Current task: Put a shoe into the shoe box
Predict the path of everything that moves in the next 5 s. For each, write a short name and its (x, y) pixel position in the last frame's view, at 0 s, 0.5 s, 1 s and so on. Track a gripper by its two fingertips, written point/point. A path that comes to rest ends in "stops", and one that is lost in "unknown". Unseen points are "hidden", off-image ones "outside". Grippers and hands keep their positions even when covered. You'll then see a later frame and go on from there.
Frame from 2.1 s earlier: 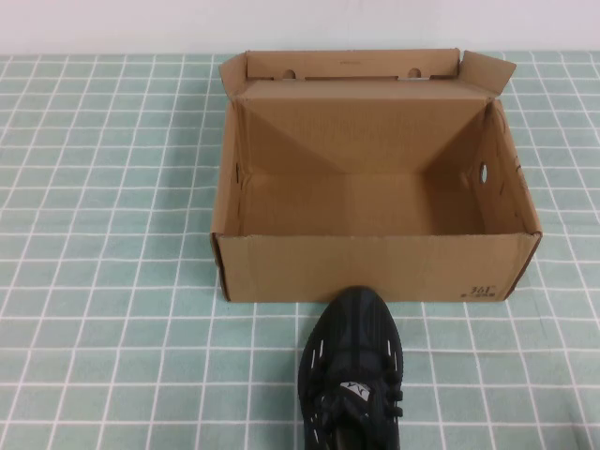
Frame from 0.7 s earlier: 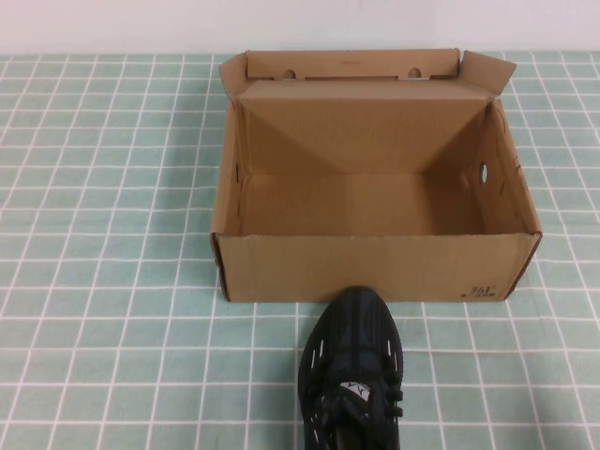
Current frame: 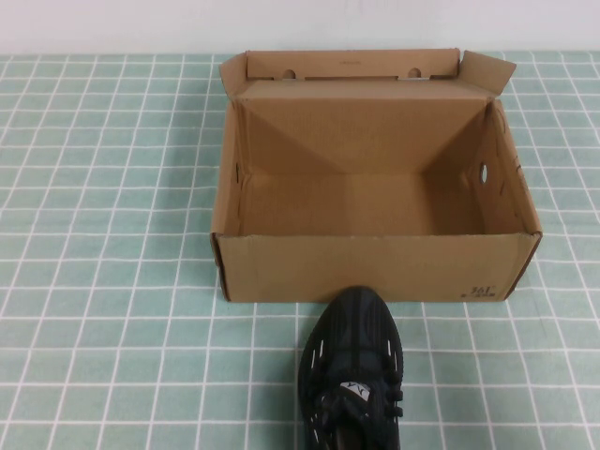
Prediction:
black sneaker: (351, 380) (351, 380) (351, 380) (351, 380) (351, 380) (351, 380) (351, 380) (350, 379) (346, 374) (337, 359) (334, 285)
robot's left gripper: outside outside outside outside outside outside outside outside outside outside (75, 279)/(75, 279)
robot's right gripper: outside outside outside outside (484, 388)/(490, 377) (379, 441)/(392, 391) (344, 433)/(361, 388) (343, 399)/(359, 359) (339, 393)/(347, 374) (346, 351)/(347, 348) (336, 201)/(338, 198)

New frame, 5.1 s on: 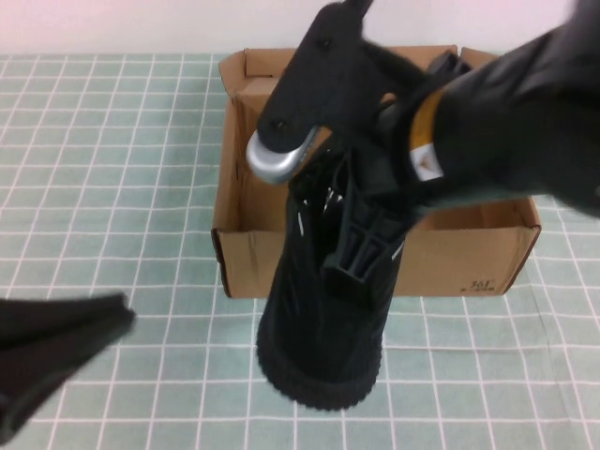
black sneaker: (334, 267) (326, 203) (322, 163) (321, 155) (322, 147) (331, 147) (333, 149) (332, 149) (332, 148) (326, 156) (315, 185)
robot's left gripper: (116, 305)/(116, 305) (154, 273)/(154, 274) (160, 161)/(172, 172) (212, 116)/(268, 182) (252, 107)/(321, 163) (265, 131)/(329, 181) (284, 149)/(309, 169) (297, 156)/(301, 160) (305, 115)/(308, 118) (310, 116)/(313, 120) (256, 171)/(257, 176)
robot's right gripper: (340, 193)/(342, 190) (323, 153)/(325, 151) (342, 101)/(344, 100) (326, 90)/(329, 89) (334, 75)/(337, 74) (336, 79)/(339, 78) (337, 81)/(339, 79) (332, 95)/(341, 89) (304, 8)/outside (419, 11)/outside (442, 106)/(465, 60)

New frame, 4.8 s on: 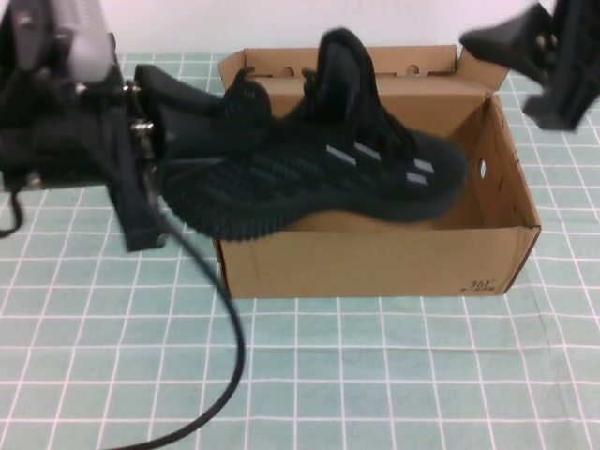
black sneaker: (315, 165) (315, 216) (313, 225) (313, 239) (300, 286) (325, 310) (321, 287) (336, 295) (351, 303) (387, 208) (376, 133)
robot's left gripper: (256, 128)/(258, 132) (252, 188)/(253, 193) (248, 167)/(249, 170) (252, 190)/(253, 193) (237, 218)/(238, 222) (276, 258)/(276, 263) (275, 228)/(275, 234) (275, 229)/(275, 235) (260, 130)/(292, 192) (179, 82)/(190, 85) (173, 134)/(173, 134)
robot's right gripper: (466, 46)/outside (437, 188)/(449, 147) (444, 230)/(457, 190) (417, 263)/(435, 195) (393, 266)/(406, 197) (384, 279)/(394, 213) (367, 270)/(374, 230) (370, 250)/(371, 247) (384, 257)/(384, 254) (422, 179)/(423, 176) (380, 92)/(381, 90)

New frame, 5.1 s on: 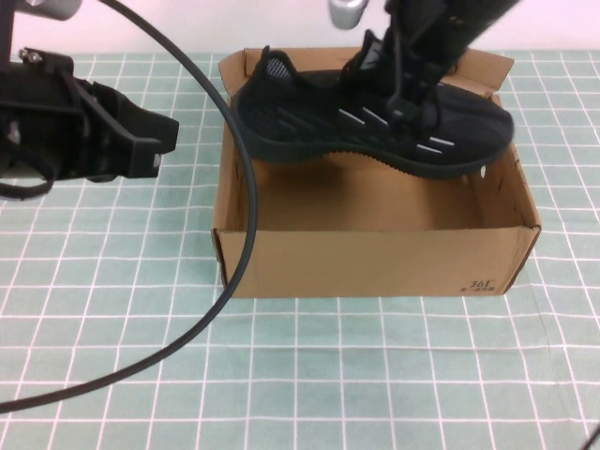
black sneaker: (371, 120) (367, 140) (363, 156) (361, 167) (360, 178) stops
robot's left gripper: (172, 134)/(173, 134) (173, 139)/(174, 139) (174, 145)/(175, 145) (175, 148)/(175, 148) (175, 149)/(175, 149) (176, 161)/(176, 161) (18, 166)/(18, 166) outside outside stops
robot's right gripper: (371, 89)/(372, 86) (361, 130)/(362, 128) (354, 128)/(355, 126) (353, 144)/(354, 142) (353, 142)/(354, 140) (357, 103)/(373, 81) outside outside outside outside outside

